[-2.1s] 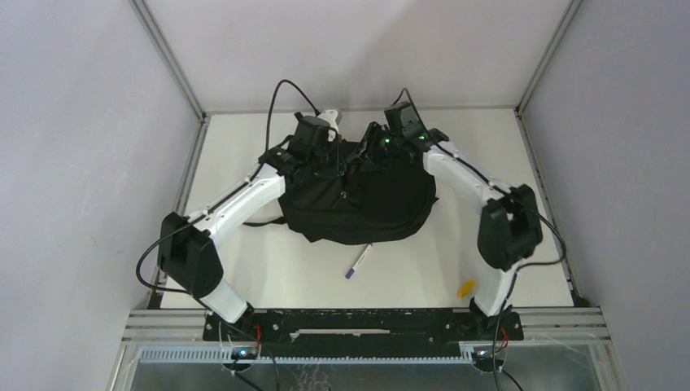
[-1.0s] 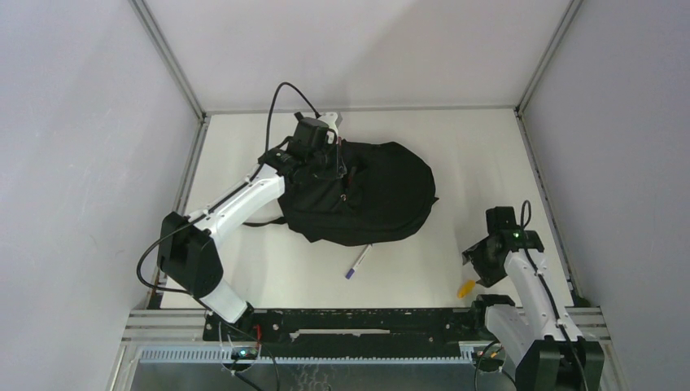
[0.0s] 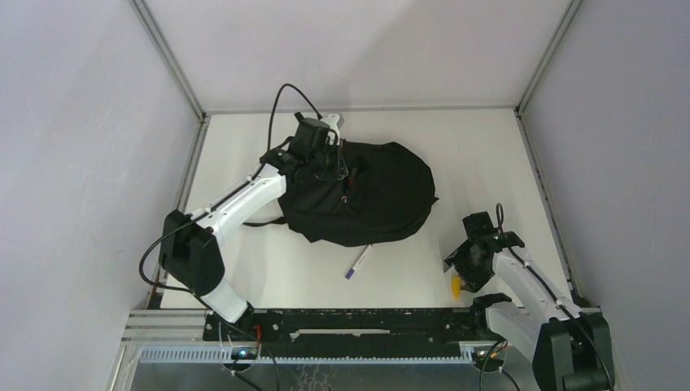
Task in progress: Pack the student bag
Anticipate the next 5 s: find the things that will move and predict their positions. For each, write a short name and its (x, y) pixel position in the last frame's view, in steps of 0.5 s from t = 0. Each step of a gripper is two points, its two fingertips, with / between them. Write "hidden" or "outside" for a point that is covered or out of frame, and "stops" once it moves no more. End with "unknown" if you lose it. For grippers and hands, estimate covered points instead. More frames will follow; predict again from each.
orange highlighter: (456, 286) (451, 287) (425, 245) (375, 179) (356, 174) (351, 176) (346, 178) stops
robot's right gripper: (447, 271)/(462, 287) (446, 282)/(456, 289) (427, 243)/(427, 243) (368, 162)/(368, 162) (355, 171)/(355, 171) (343, 166)/(356, 173) (468, 173)/(482, 187) (520, 226)/(527, 243) (517, 240)/(519, 256) (516, 241)/(515, 255) (516, 237)/(515, 252)

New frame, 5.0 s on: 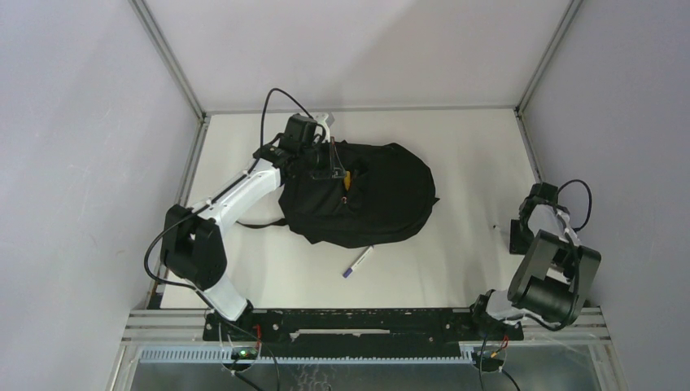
white marker with black cap: (509, 239) (511, 235) (513, 231) (514, 227) (514, 225) (514, 224) (489, 206) (443, 176) (388, 166) (350, 171) hidden
robot's right gripper: (515, 237)/(515, 253) (524, 228)/(523, 246) (521, 240)/(521, 253) (522, 233)/(524, 247) (525, 213)/(530, 236) (522, 216)/(526, 232) (508, 219)/(508, 219) (466, 166)/(466, 166) (380, 159)/(380, 159) (347, 164)/(347, 164) (344, 172)/(344, 172)

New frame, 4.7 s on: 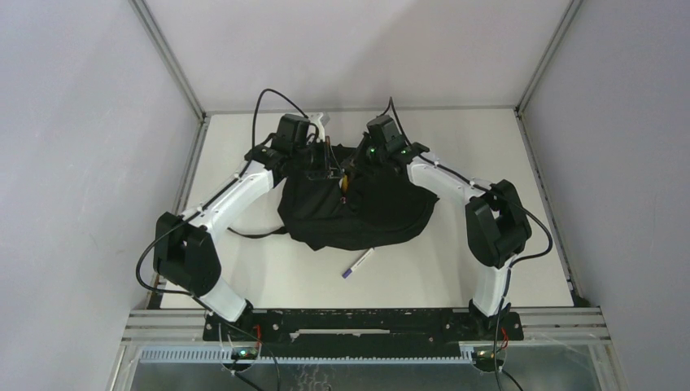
robot's right gripper: (344, 167)/(344, 167) (347, 179)/(347, 179) (342, 180)/(342, 180) (348, 182)/(348, 182) (344, 175)/(354, 181) (362, 170)/(375, 175) (357, 263)/(372, 254) (359, 258)/(377, 259) (356, 258)/(371, 260) (360, 259)/(360, 259) (365, 257)/(365, 257)

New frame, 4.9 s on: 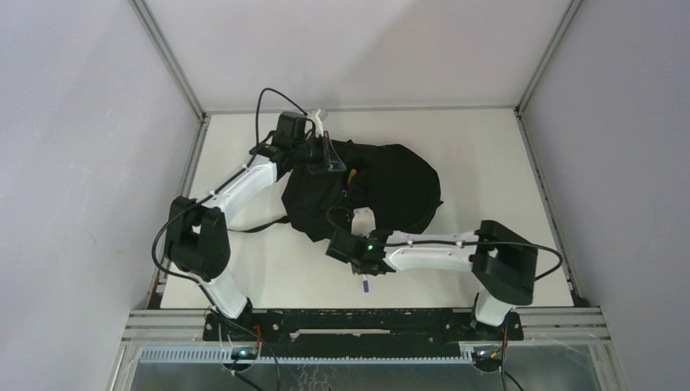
white marker with purple cap: (363, 270) (365, 252) (368, 200) (360, 187) (352, 183) (344, 178) (344, 178) hidden hidden hidden hidden
robot's left gripper: (345, 167)/(345, 167) (345, 168)/(345, 168) (345, 171)/(345, 171) (345, 172)/(345, 172) (344, 169)/(344, 169) (344, 169)/(344, 169) (350, 175)/(350, 175) (355, 177)/(355, 177) (338, 166)/(349, 164) (328, 214)/(343, 218) (335, 218)/(343, 220)
robot's right gripper: (364, 262)/(364, 262) (365, 242)/(365, 242) (377, 189)/(377, 189) (352, 179)/(352, 179) (349, 163)/(349, 164) (354, 148)/(365, 154) (419, 165)/(438, 173) (420, 180)/(429, 183) (395, 180)/(408, 182) (381, 194)/(396, 196) (382, 200)/(397, 202)

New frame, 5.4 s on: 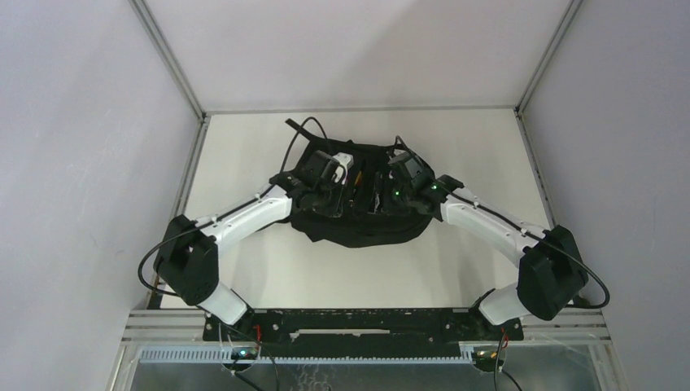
black backpack: (361, 193) (360, 195) (359, 197) (359, 196) (359, 196) (360, 196) (363, 196) (366, 196) (379, 204) (398, 217) (403, 219)
robot's left gripper: (341, 212)/(341, 212) (343, 201)/(343, 201) (356, 183)/(356, 183) (365, 159)/(365, 159) (365, 144)/(365, 144) (367, 141)/(371, 141) (343, 132)/(361, 135) (326, 232)/(344, 236) (323, 215)/(339, 215) (344, 159)/(362, 160) (348, 225)/(367, 236)
robot's right gripper: (370, 210)/(384, 210) (364, 221)/(378, 222) (364, 228)/(377, 231) (365, 235)/(378, 238) (365, 236)/(378, 239) (365, 236)/(378, 239) (417, 204)/(435, 214) (425, 187)/(432, 190) (408, 225)/(408, 225) (397, 219)/(416, 224) (435, 220)/(453, 232)

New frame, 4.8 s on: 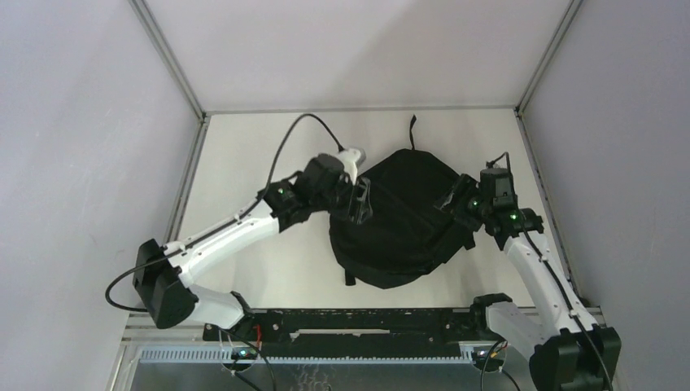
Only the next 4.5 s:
robot's left gripper: (352, 204)/(370, 211) (337, 238)/(355, 252) (367, 265)/(379, 287) (360, 245)/(360, 245) (354, 225)/(368, 241) (385, 236)/(401, 244) (386, 247)/(401, 251) (391, 248)/(404, 251) (398, 247)/(398, 247) (391, 247)/(391, 247)
robot's right gripper: (436, 205)/(453, 216) (433, 233)/(450, 245) (433, 243)/(448, 254) (432, 247)/(446, 259) (425, 237)/(438, 249) (426, 235)/(440, 248) (426, 235)/(440, 248) (426, 236)/(440, 248) (426, 236)/(440, 248) (421, 240)/(435, 257)

